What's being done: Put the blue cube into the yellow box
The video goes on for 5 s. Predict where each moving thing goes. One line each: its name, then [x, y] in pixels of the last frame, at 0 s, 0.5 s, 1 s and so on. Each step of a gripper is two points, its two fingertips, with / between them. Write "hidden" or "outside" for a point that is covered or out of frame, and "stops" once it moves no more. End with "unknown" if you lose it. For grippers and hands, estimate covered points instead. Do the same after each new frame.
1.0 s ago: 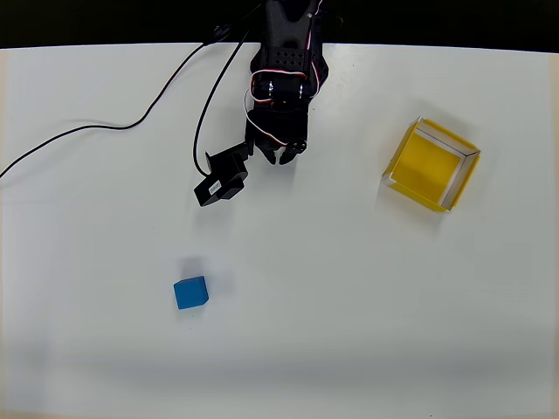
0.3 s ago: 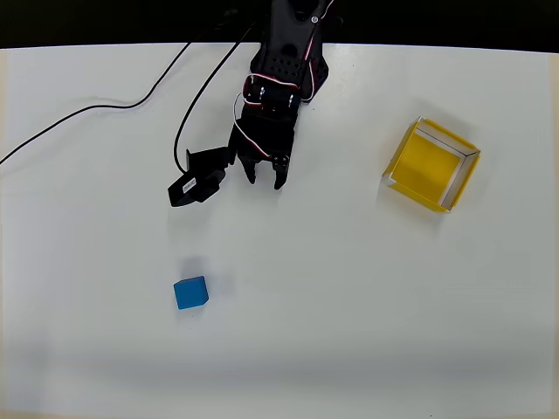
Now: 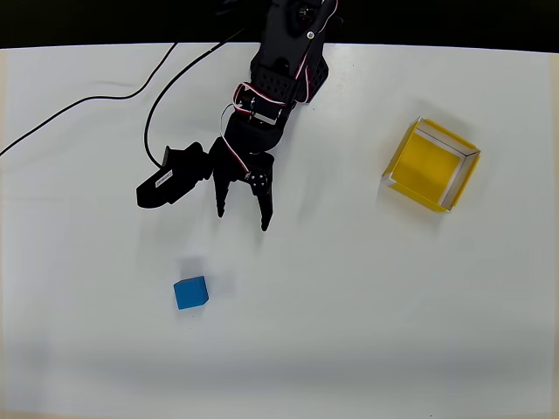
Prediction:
blue cube: [191, 292] [191, 292] [191, 292] [191, 291] [191, 289] [192, 286] [196, 278] [268, 284] [369, 249] [425, 203] [443, 176]
gripper: [221, 219]/[257, 233] [182, 245]/[220, 268] [162, 264]/[203, 291] [164, 288]/[206, 313] [173, 300]/[210, 319] [174, 298]/[197, 308] [180, 290]/[203, 300] [248, 305]/[276, 309] [361, 285]/[389, 275] [430, 229]/[452, 211] [445, 200]/[465, 181]

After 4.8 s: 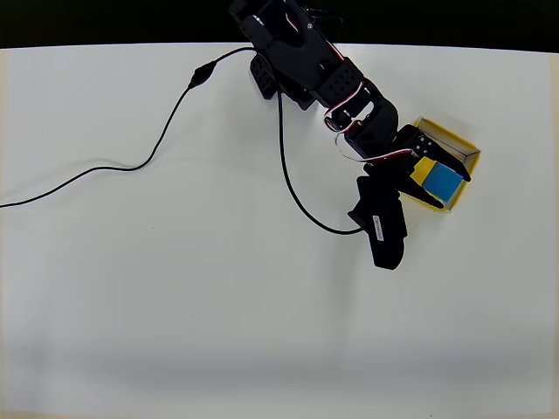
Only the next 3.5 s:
blue cube: [442, 182] [445, 170] [441, 162] [435, 164] [435, 168] stops
gripper: [446, 208]/[466, 188] [448, 191]/[466, 172] [443, 179]/[461, 160] [450, 183]/[470, 156] [410, 247]/[423, 238] [285, 254]/[285, 254] [267, 208]/[267, 208] [274, 162]/[274, 162]

